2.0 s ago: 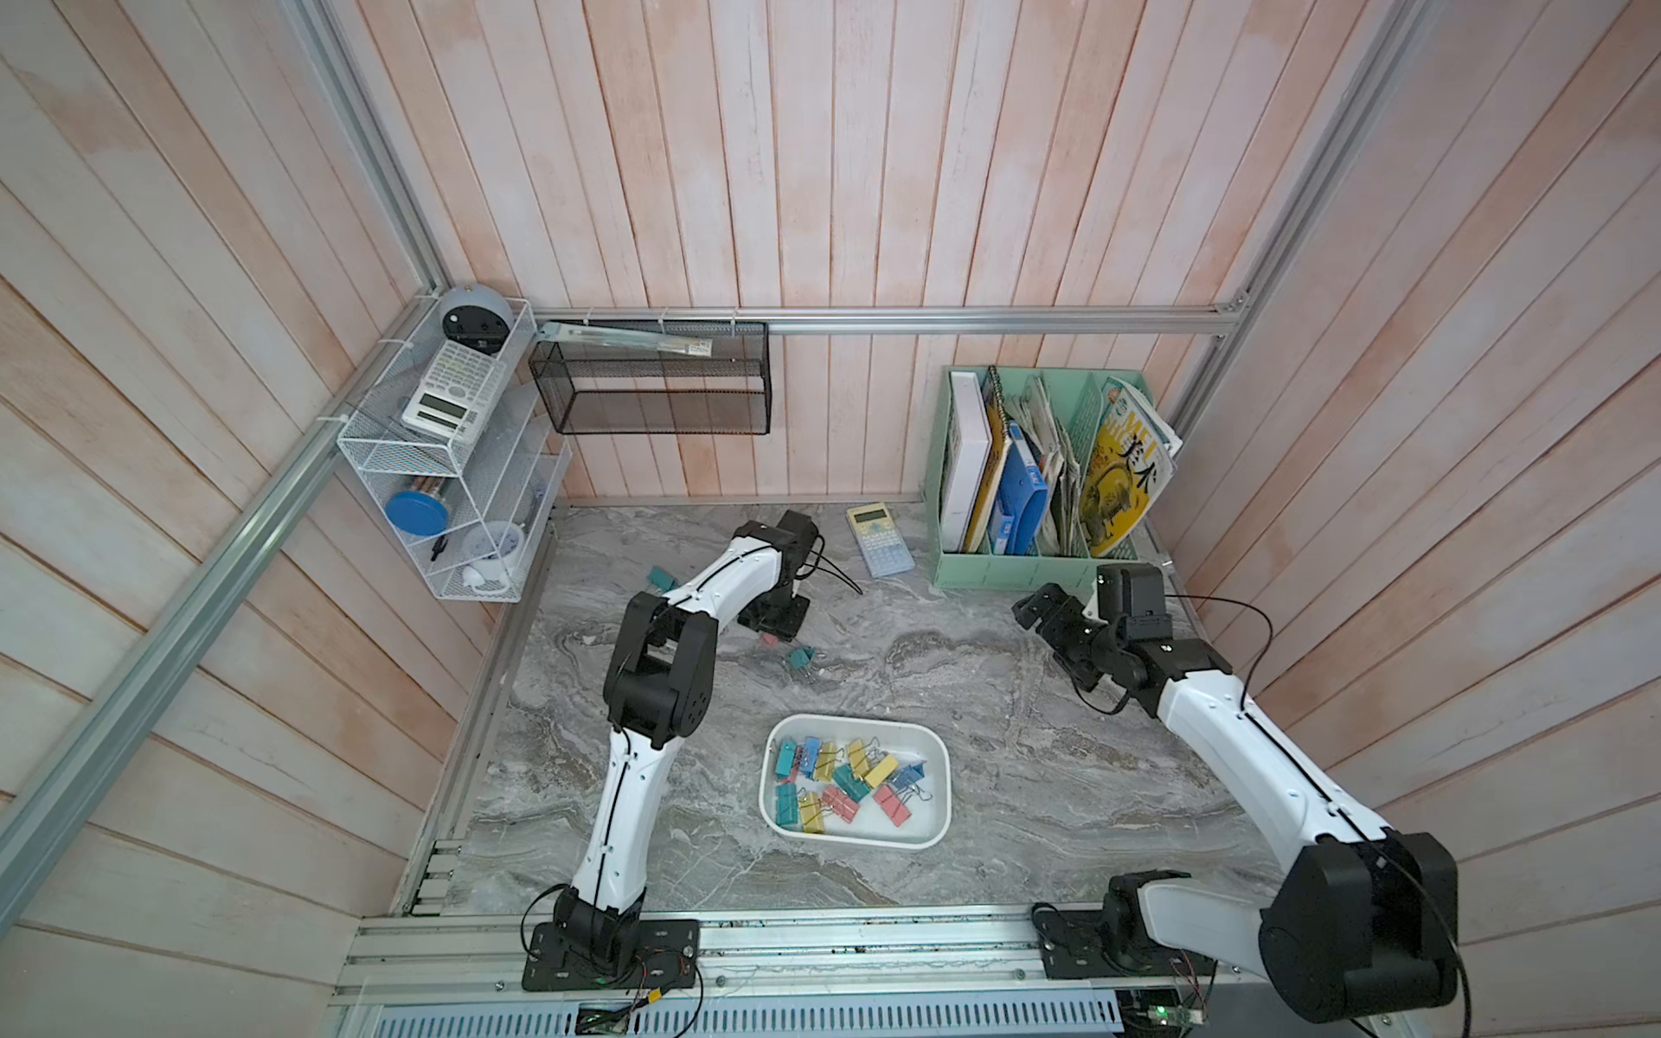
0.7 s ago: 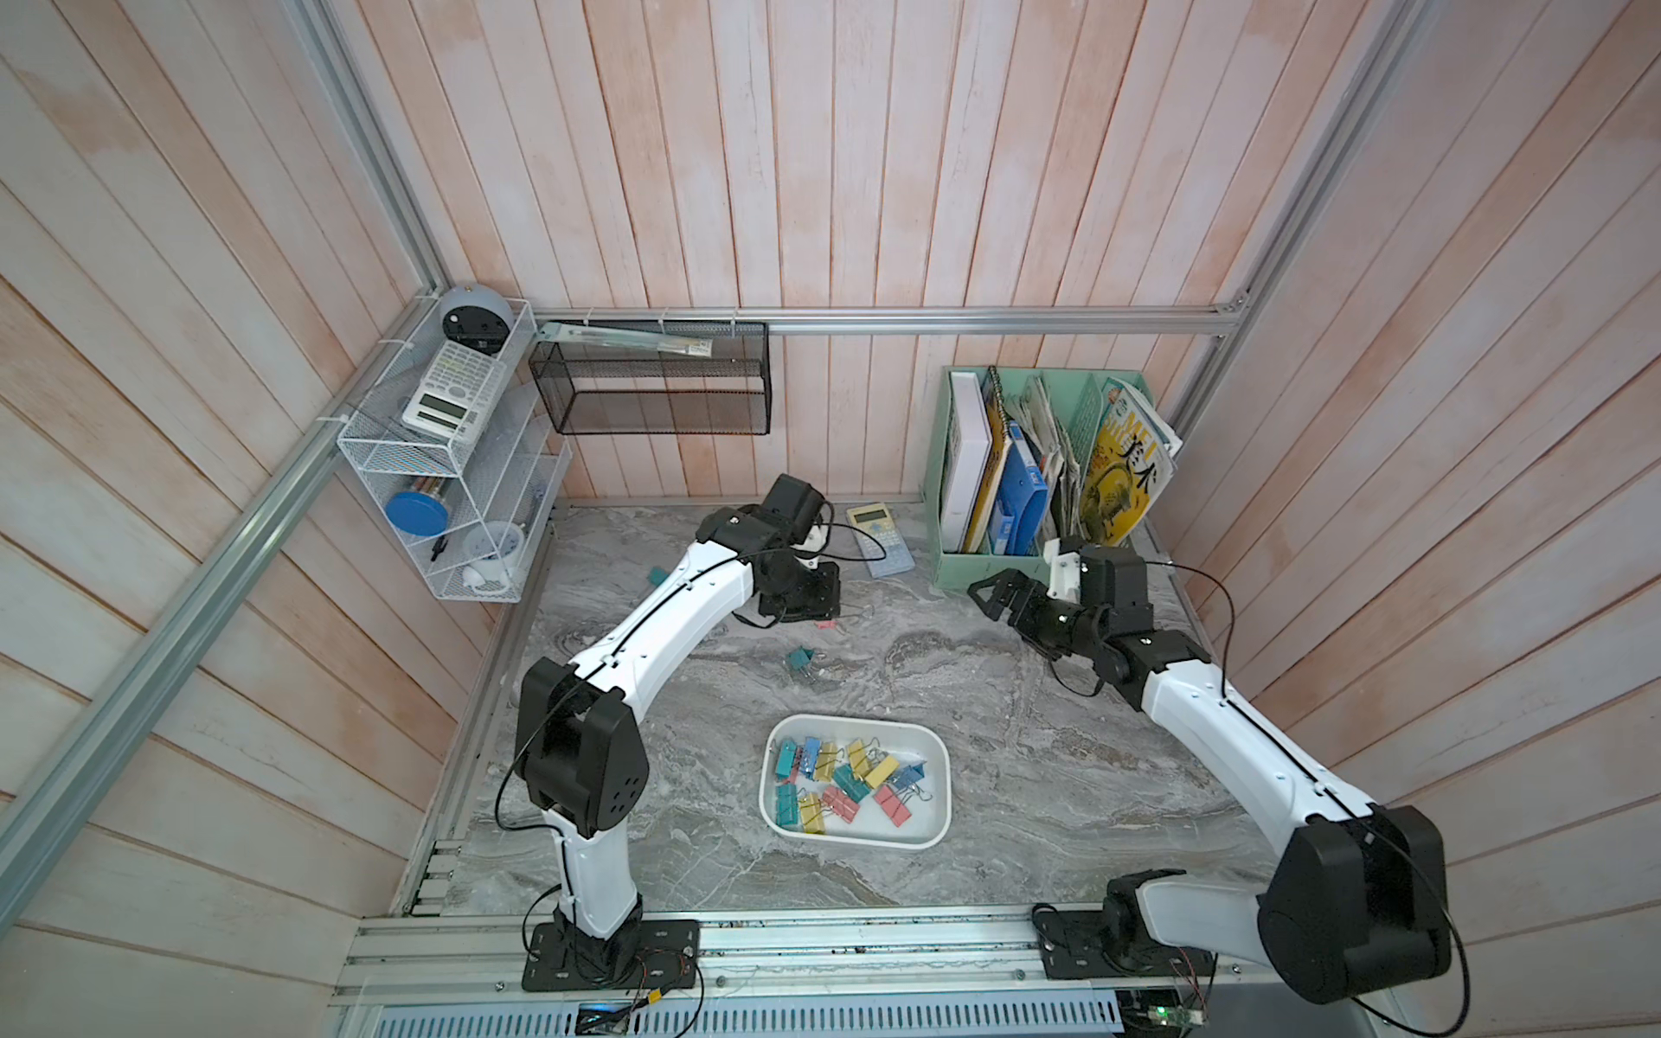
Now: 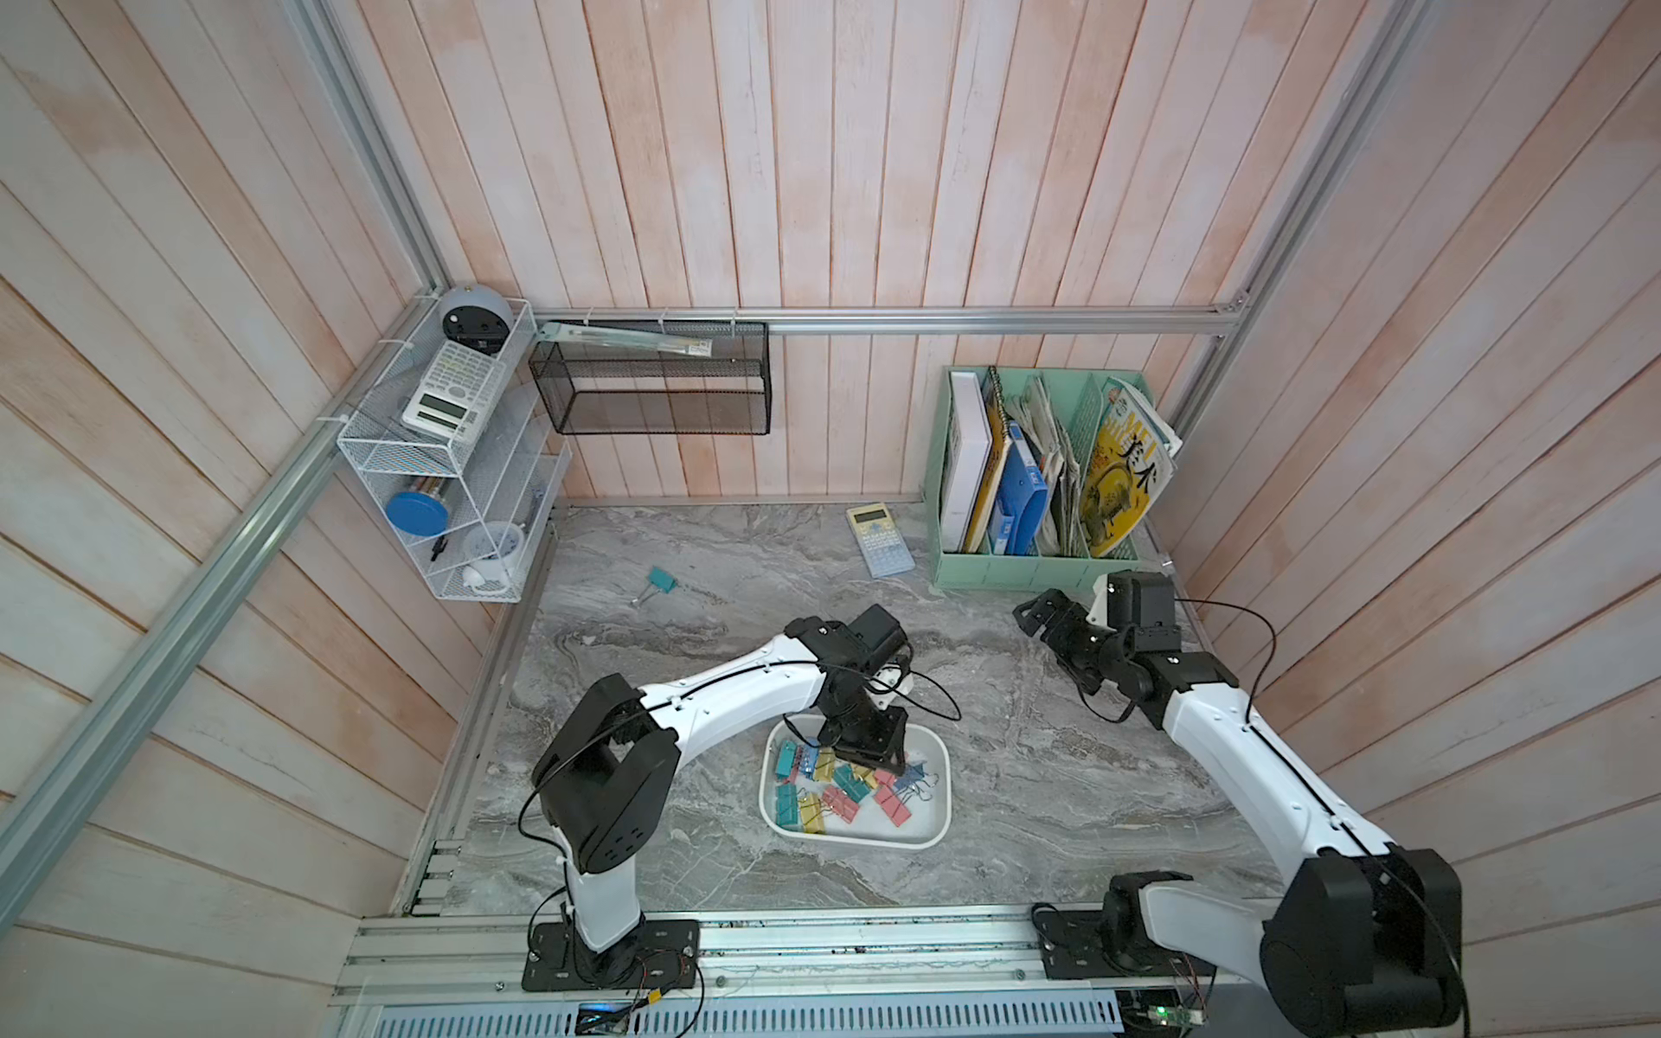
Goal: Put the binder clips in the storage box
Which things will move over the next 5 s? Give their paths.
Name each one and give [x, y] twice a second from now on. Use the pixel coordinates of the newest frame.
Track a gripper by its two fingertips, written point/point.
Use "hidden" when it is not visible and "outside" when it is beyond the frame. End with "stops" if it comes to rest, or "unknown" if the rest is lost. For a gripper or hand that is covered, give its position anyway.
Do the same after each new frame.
pink binder clip: [882, 776] [874, 811] stops
teal binder clip: [662, 579] [662, 579] hidden hidden hidden hidden hidden hidden hidden [680, 607] [676, 606]
robot's left gripper: [884, 769]/[902, 773] [856, 796]/[881, 810] [753, 615]/[781, 617] [637, 589]/[679, 563] [648, 583]/[678, 557] [658, 581]/[679, 563] [649, 597]/[666, 588] [669, 605]/[685, 596] [678, 593]/[701, 585] [666, 610]/[691, 603] [673, 602]/[685, 599]

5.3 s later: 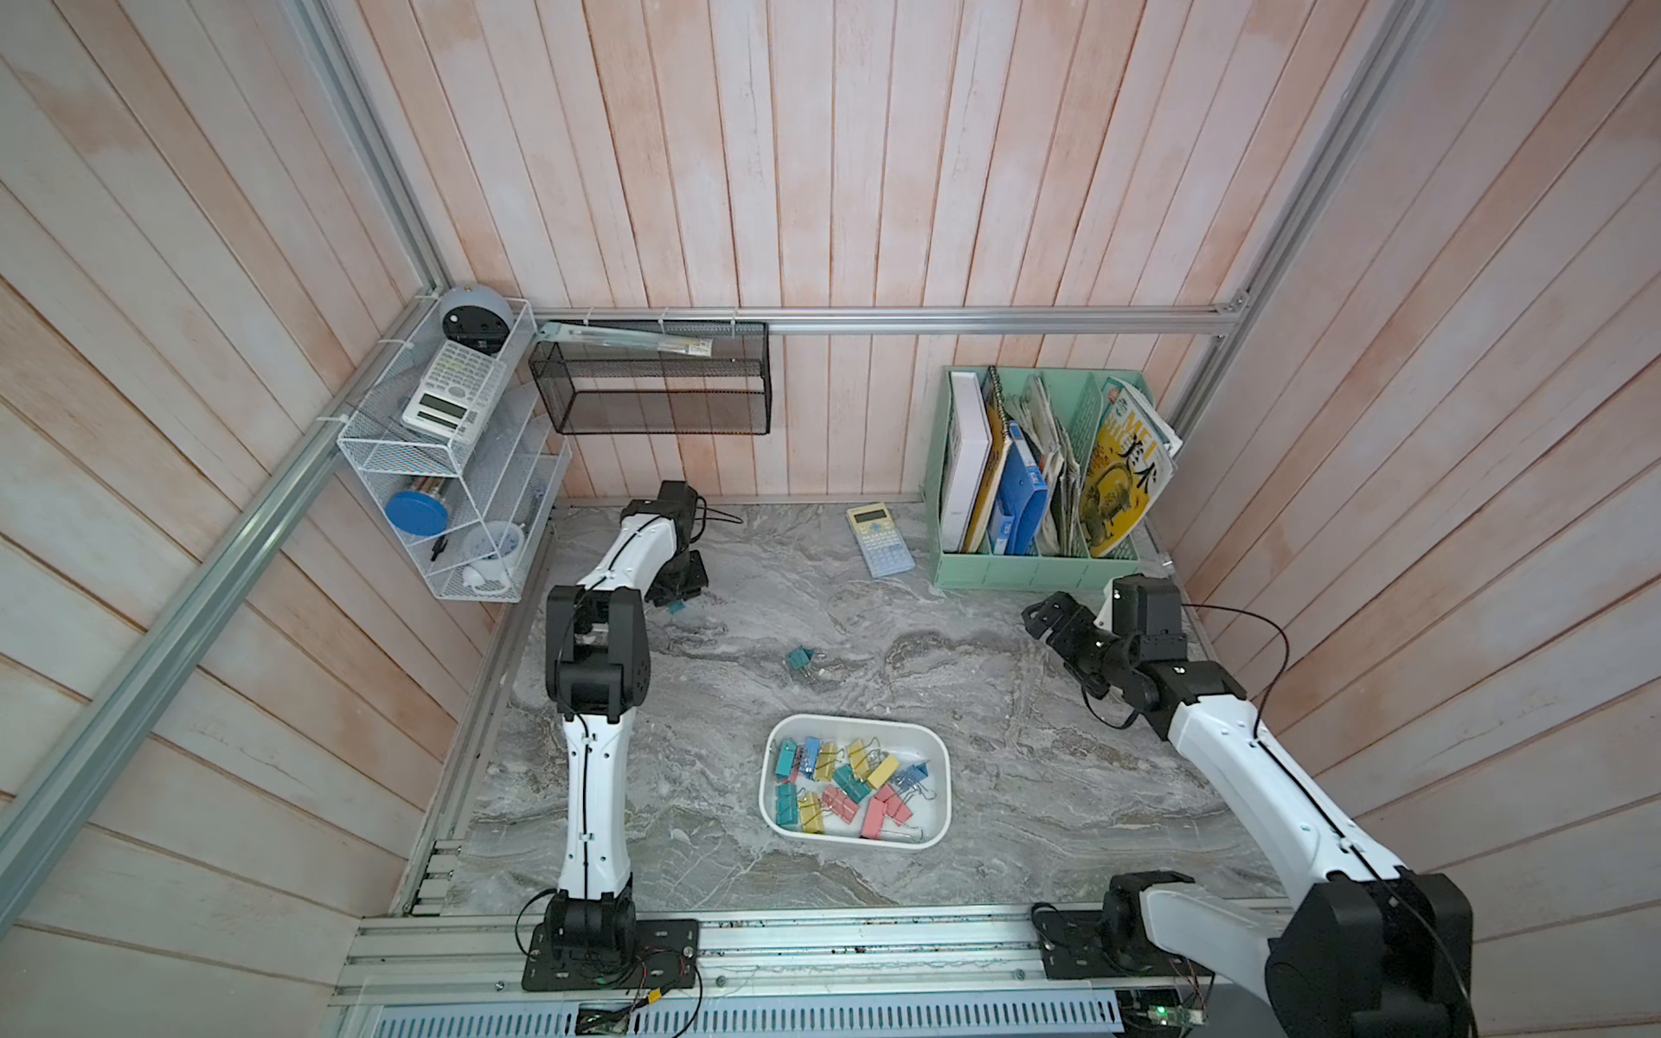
teal binder clip: [675, 605] [670, 605] [670, 605] [670, 605] [686, 590] [706, 571] hidden [849, 778] stops
robot's left gripper: [668, 602]/[685, 598] [649, 595]/[672, 588] [657, 601]/[678, 594] [660, 606]/[674, 602] [664, 604]/[677, 600] [776, 585]/[792, 584] [874, 759]/[889, 767] [845, 727]/[879, 750] [667, 613]/[727, 585] [664, 670]/[724, 646] [676, 677]/[736, 656]
robot's right gripper: [1025, 611]/[1067, 654] [1025, 612]/[1067, 654] [1024, 613]/[1066, 655] [1024, 613]/[1066, 657] [1024, 613]/[1066, 657] [1024, 613]/[1066, 657] [1003, 613]/[1049, 648] [974, 608]/[1026, 632] [812, 618]/[866, 626] [790, 650]/[836, 674] [789, 652]/[800, 662]

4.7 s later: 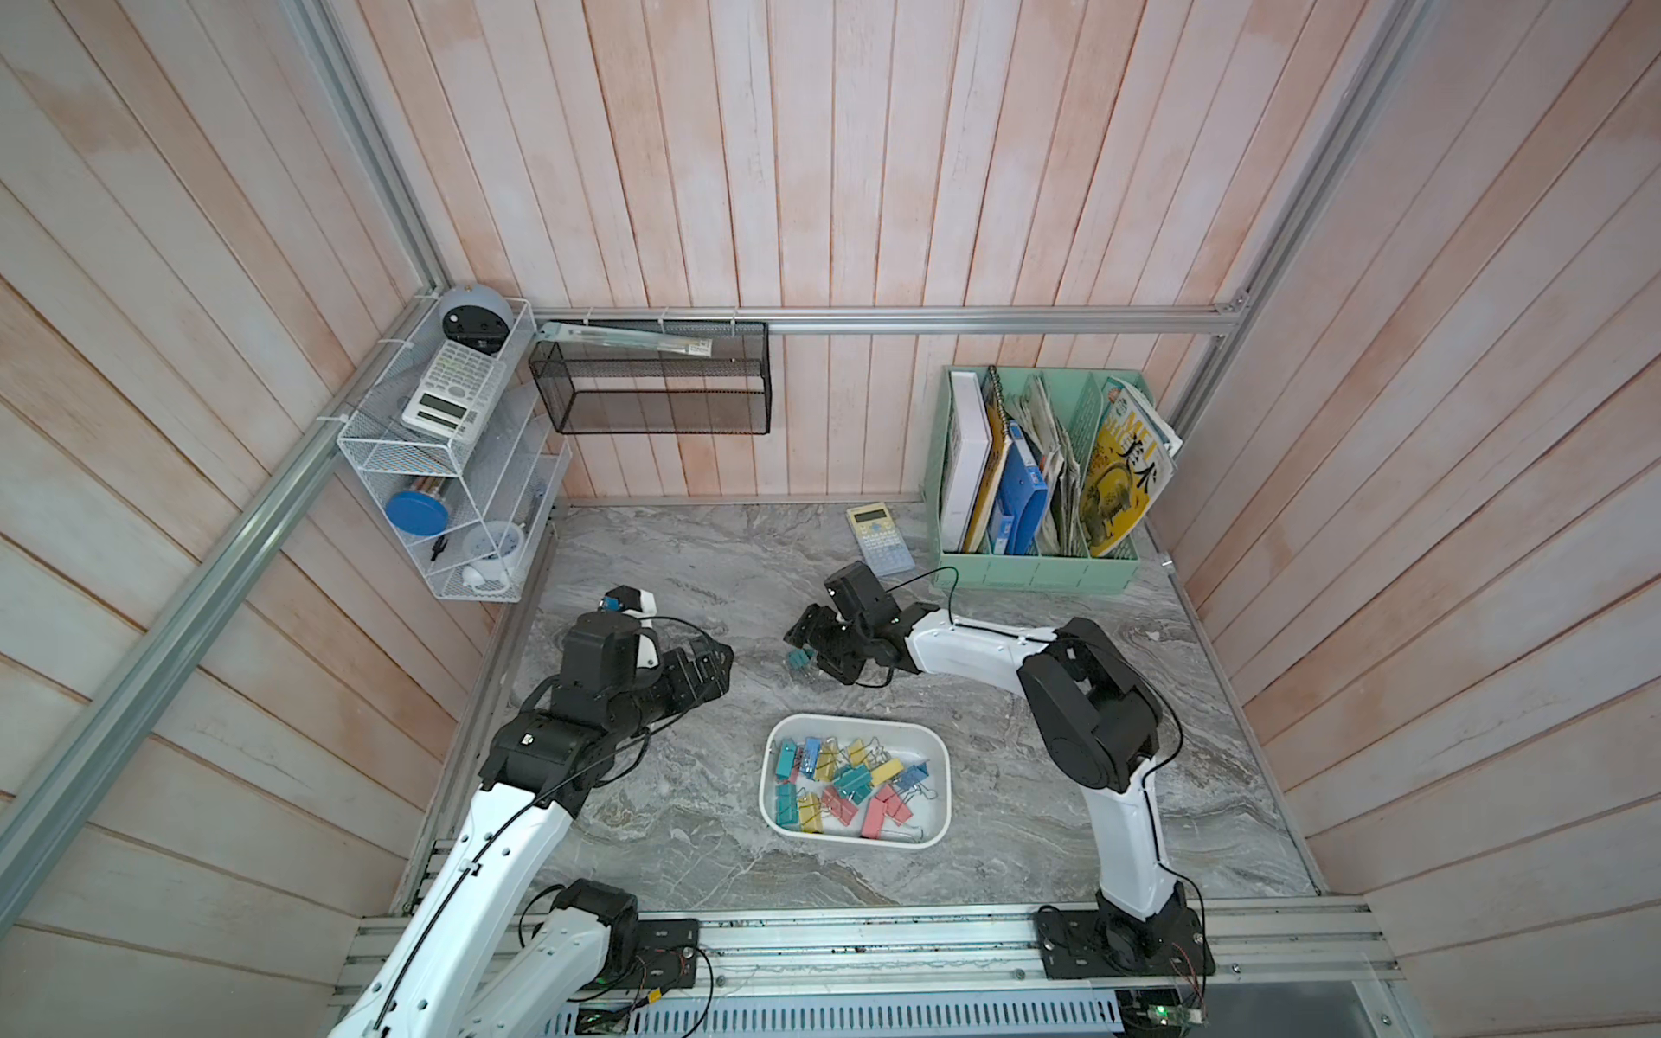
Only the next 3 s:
teal binder clip: [799, 659] hidden hidden [885, 824] stops
robot's left gripper: [671, 676]/[731, 654] [678, 674]/[737, 654] [637, 671]/[702, 651] [622, 684]/[692, 675] [590, 650]/[657, 641] [587, 635]/[649, 619] [602, 633]/[664, 622]
robot's right gripper: [783, 639]/[816, 665] [798, 656]/[811, 665] [870, 723]/[887, 724] [895, 715]/[960, 706] [1072, 639]/[1141, 657] [1065, 642]/[1129, 656] [1064, 628]/[1128, 642]

